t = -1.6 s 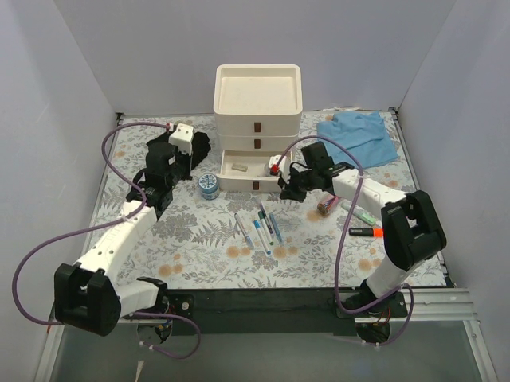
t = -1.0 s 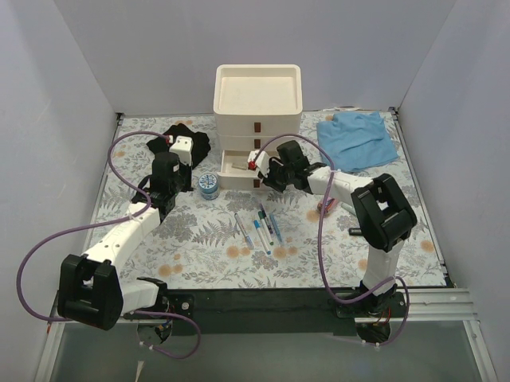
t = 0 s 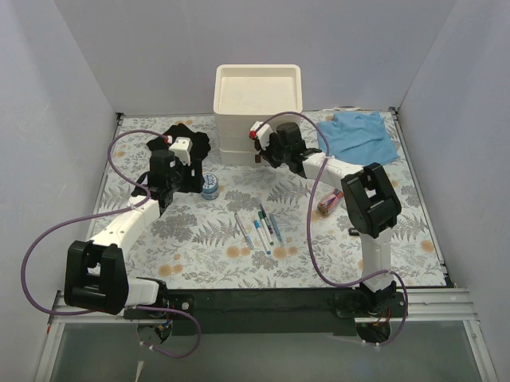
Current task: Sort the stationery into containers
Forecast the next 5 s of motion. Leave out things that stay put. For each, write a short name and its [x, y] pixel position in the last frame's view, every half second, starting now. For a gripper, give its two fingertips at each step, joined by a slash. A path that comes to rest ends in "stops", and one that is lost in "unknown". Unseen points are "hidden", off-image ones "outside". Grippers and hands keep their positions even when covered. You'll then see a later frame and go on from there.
robot's left gripper: [186, 178]/[204, 180] [222, 163]/[238, 165] [247, 146]/[257, 148] [259, 147]/[267, 149] [252, 149]/[263, 151] [252, 147]/[262, 149] [256, 147]/[258, 147] [257, 165]/[259, 165] [252, 155]/[263, 156] [255, 147]/[262, 148] [260, 148]/[262, 148]
robot's right gripper: [264, 157]/[266, 154] [278, 159]/[293, 151] [292, 170]/[304, 169] [291, 171]/[301, 169] [292, 169]/[302, 168] [292, 170]/[302, 169] stops

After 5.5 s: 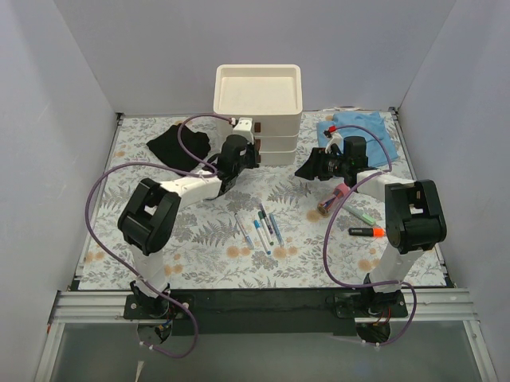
cream drawer with brown handle: [257, 146] [258, 157] [260, 160] [260, 160] [260, 160] [260, 159] [260, 158] [260, 158] [260, 158] [260, 158] [260, 150]
cream drawer with brown handle: [257, 131] [258, 143] stops
pale green highlighter: [360, 214] [360, 214] [360, 214] [362, 216] hidden hidden hidden hidden [373, 220] hidden [375, 220]
clear tube with pink cap: [332, 200] [332, 200] [333, 201] [342, 210] [351, 215] [343, 213] [341, 213] [335, 210] [333, 209] hidden [333, 210]
robot's left gripper: [257, 153]/[259, 153] [261, 167]/[263, 167] [263, 169]/[265, 170] [263, 169]/[264, 170] [266, 162]/[268, 163] [266, 159]/[268, 159] [266, 156]/[268, 157] [264, 151]/[266, 152] stops
robot's right gripper: [296, 172]/[305, 172] [299, 170]/[309, 169] [304, 190]/[304, 190] [284, 193]/[284, 193] [277, 180]/[277, 180] [274, 176]/[274, 176] [276, 187]/[276, 188] [279, 177]/[279, 177] [297, 217]/[297, 217] [285, 190]/[285, 190] [275, 171]/[275, 171]

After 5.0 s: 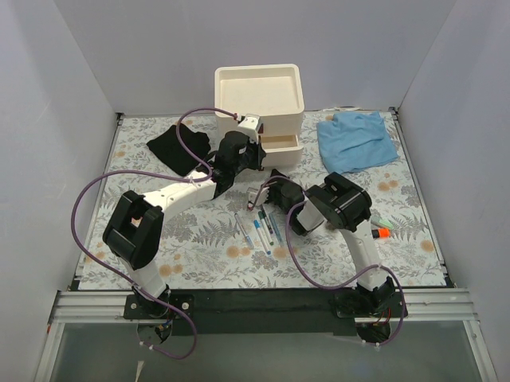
robot's left gripper: [263, 152]/[265, 153] [264, 152]/[266, 152] [261, 156]/[262, 156] [260, 160]/[262, 160] [265, 164]/[266, 165] [256, 157]/[273, 163] [231, 128]/[257, 141] [187, 131]/[216, 138] [185, 136]/[213, 144] [190, 141]/[217, 150] [192, 143]/[218, 152]
robot's right gripper: [274, 170]/[274, 170] [270, 161]/[270, 161] [283, 176]/[284, 171] [296, 192]/[298, 183] [303, 193]/[306, 185] [312, 183]/[318, 176] [323, 155]/[338, 148] [331, 130]/[356, 120] [353, 200]/[363, 190] [366, 216]/[371, 201] [369, 221]/[371, 208]

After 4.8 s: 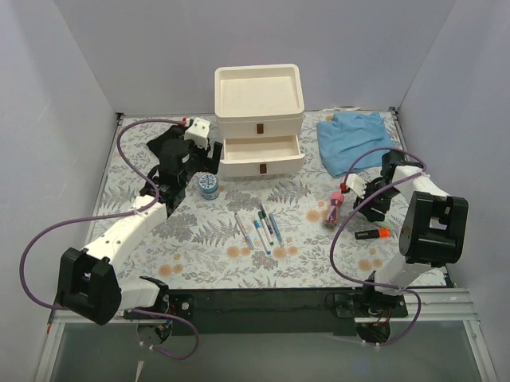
pale green highlighter: [376, 219] [379, 206] [371, 158] [307, 151] [284, 152] [279, 155] [274, 157] stops
black and orange highlighter: [372, 234] [372, 234] [372, 234] [372, 234] [372, 234] [372, 234] [372, 234] [372, 234] [373, 234] [376, 233] [376, 193]
robot's left gripper: [192, 143]/[218, 152] [191, 140]/[217, 149] [184, 135]/[211, 142] [184, 139]/[211, 146] [186, 140]/[213, 147] [186, 140]/[213, 147] [186, 138]/[214, 145] [188, 141]/[215, 148] [190, 143]/[218, 150] [192, 141]/[219, 148] [189, 139]/[216, 146]
robot's right gripper: [369, 221]/[372, 206] [370, 216]/[371, 213] [363, 149]/[365, 144] [287, 149]/[288, 143] [272, 151]/[272, 145] [270, 151]/[270, 142] [304, 157]/[305, 146] [361, 244]/[358, 234] [369, 242]/[367, 232] [372, 240]/[370, 232] [371, 190]/[371, 184]

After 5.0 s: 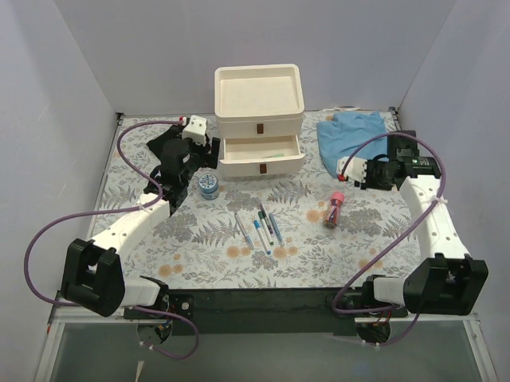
cream drawer with brown handle: [261, 154] [261, 154] [261, 154] [261, 154] [261, 154] [261, 154] [261, 154] [260, 146] [259, 132] stops
black and orange highlighter: [376, 185] hidden hidden [276, 154] hidden hidden hidden hidden hidden hidden hidden
robot's left gripper: [189, 139]/[216, 146] [186, 139]/[214, 145] [183, 138]/[212, 144] [180, 136]/[210, 142] [181, 116]/[212, 122] [184, 109]/[215, 113] [175, 115]/[205, 118] [168, 117]/[199, 118] [169, 122]/[199, 123] [170, 131]/[199, 132] [170, 133]/[200, 134]
robot's right gripper: [370, 183]/[370, 176] [303, 149]/[303, 142] [275, 149]/[275, 142] [269, 151]/[269, 138] [276, 167]/[276, 167] [276, 186]/[276, 186] [265, 169]/[265, 169] [262, 159]/[262, 159] [258, 137]/[258, 137] [262, 131]/[276, 124] [257, 133]/[269, 129]

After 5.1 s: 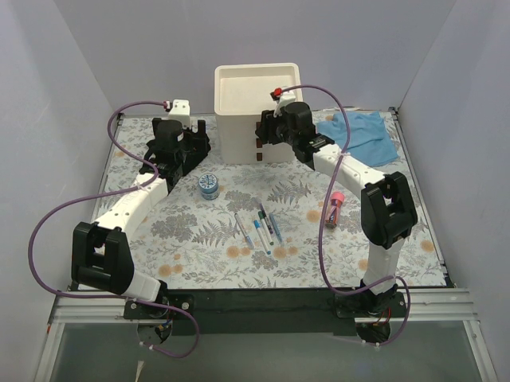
cream drawer with brown handle: [258, 114] [258, 113] [258, 115] [258, 127] [259, 135] stops
light blue pen: [276, 228] [276, 228] [276, 228] [276, 228] [276, 228] [276, 228] [276, 228] [277, 228] [278, 214] [277, 182] hidden
robot's left gripper: [170, 135]/[200, 136] [171, 137]/[200, 138] [170, 139]/[200, 140] [169, 141]/[199, 142] [165, 141]/[195, 141] [156, 142]/[187, 142] [154, 161]/[184, 160] [155, 167]/[184, 166] [152, 166]/[182, 164] [143, 151]/[173, 148] [140, 151]/[170, 147]
robot's right gripper: [257, 131]/[268, 128] [259, 128]/[264, 127] [261, 131]/[261, 131] [260, 145]/[260, 145] [253, 156]/[263, 153] [272, 197]/[283, 192] [275, 219]/[283, 216] [272, 226]/[280, 223] [278, 219]/[278, 219] [269, 159]/[269, 159] [264, 120]/[264, 120]

